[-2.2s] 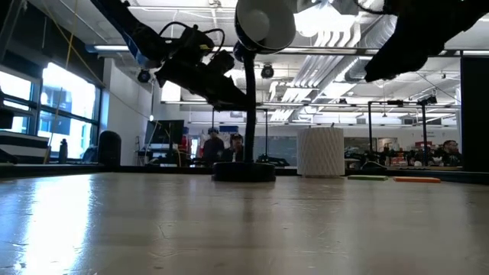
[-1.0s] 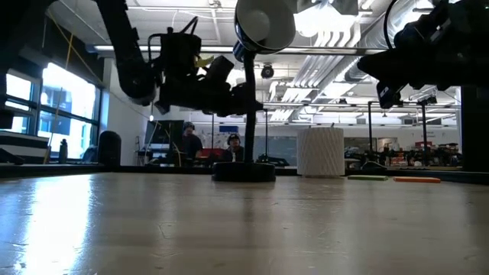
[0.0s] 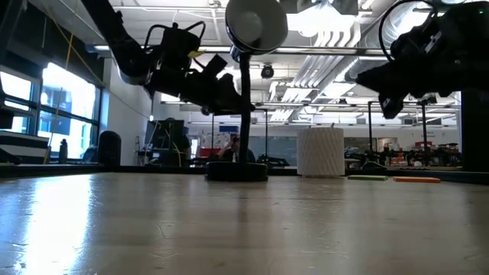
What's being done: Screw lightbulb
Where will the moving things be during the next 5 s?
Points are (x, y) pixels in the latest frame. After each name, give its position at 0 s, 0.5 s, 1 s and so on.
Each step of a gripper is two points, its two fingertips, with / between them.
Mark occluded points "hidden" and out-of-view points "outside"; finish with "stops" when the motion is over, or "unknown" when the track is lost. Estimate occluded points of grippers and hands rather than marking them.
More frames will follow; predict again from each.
robot's left gripper: (247, 112)/(253, 110) (190, 106)/(196, 101) (152, 89)/(153, 81) (140, 86)/(139, 78) (141, 75)/(140, 64) (132, 55)/(126, 44) (129, 71)/(122, 65) (128, 69)/(120, 63) (124, 64)/(113, 58) stops
robot's right gripper: (358, 79)/(356, 81) (366, 56)/(364, 58) (375, 48)/(373, 51) (372, 62)/(370, 64) (378, 94)/(376, 96) (383, 110)/(381, 112) (385, 113)/(383, 115) (385, 113)/(383, 115) (411, 67)/(407, 70) (418, 33)/(414, 36) (417, 39)/(413, 42)

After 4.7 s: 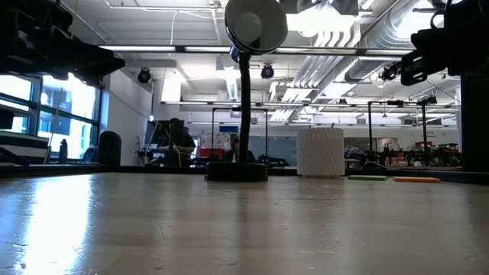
robot's left gripper: (124, 64)/(113, 58) (123, 64)/(112, 57) (123, 63)/(112, 57) (118, 60)/(105, 52) (118, 60)/(105, 52) (118, 60)/(105, 53) (118, 60)/(105, 53) (118, 60)/(105, 53) (119, 49)/(107, 35) (122, 51)/(111, 37) (124, 56)/(115, 43)
robot's right gripper: (417, 37)/(413, 39) (417, 40)/(413, 43) (417, 41)/(413, 44) (377, 73)/(376, 74) (376, 94)/(375, 95) (375, 96)/(374, 97) (384, 25)/(382, 27) outside outside outside outside

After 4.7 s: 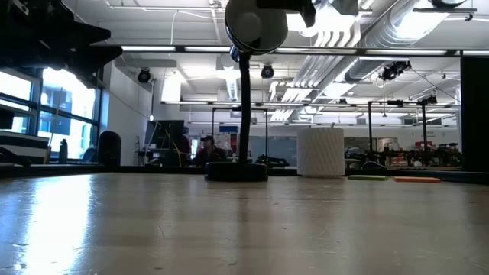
black gooseneck desk lamp: (246, 88) (246, 88) (246, 88) (246, 88) (246, 88) (245, 87) (242, 84) (241, 79) stops
white light bulb: (250, 27) (250, 27) (250, 27) (250, 27) (250, 27) (251, 23) (252, 13) (254, 4) hidden hidden hidden
robot's left gripper: (122, 51)/(111, 37) (129, 76)/(126, 67) (148, 85)/(148, 79) (194, 102)/(200, 101) (242, 118)/(250, 117) (249, 93)/(254, 90) (244, 89)/(246, 88) (238, 80)/(244, 78) (210, 77)/(220, 72) (201, 69)/(203, 55) (204, 64)/(203, 50)
robot's right gripper: outside/(259, 2) outside outside outside (321, 9)/(318, 13) (327, 2)/(324, 7) outside outside outside outside outside

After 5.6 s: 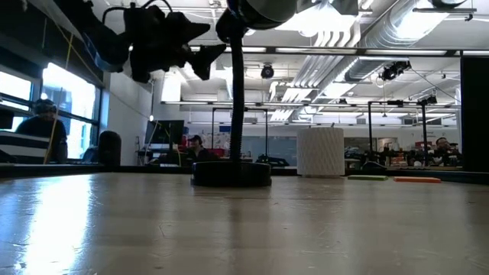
robot's left gripper: (226, 48)/(212, 30) (232, 52)/(216, 34) (246, 41)/(228, 25) (246, 26)/(224, 10) (249, 36)/(232, 19) (249, 47)/(231, 29) (247, 35)/(227, 19) (252, 29)/(233, 11) (253, 18)/(236, 1) (257, 8)/outside (260, 13)/outside
robot's right gripper: outside outside outside outside outside outside outside outside/(296, 8) outside outside outside

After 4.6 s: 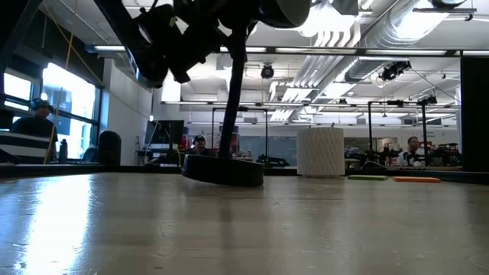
robot's left gripper: (259, 12)/outside (259, 14)/outside (254, 22)/(234, 2) (254, 25)/(234, 5) stops
robot's right gripper: outside outside outside outside (262, 2)/outside outside outside outside outside outside/(275, 2) (261, 1)/outside

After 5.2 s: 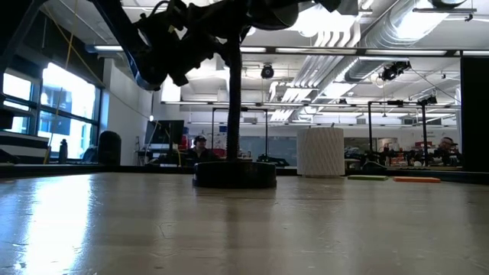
robot's left gripper: (253, 28)/(234, 7) (251, 31)/(232, 10) (251, 31)/(232, 10) (251, 32)/(232, 11) (246, 35)/(227, 15) (246, 37)/(227, 17) (246, 36)/(228, 16) (244, 33)/(224, 13) stops
robot's right gripper: (269, 8)/outside outside outside/(279, 0) (250, 2)/(264, 13) (270, 19)/outside outside/(275, 3) outside/(263, 10) (264, 15)/outside outside outside/(262, 5) (253, 4)/outside

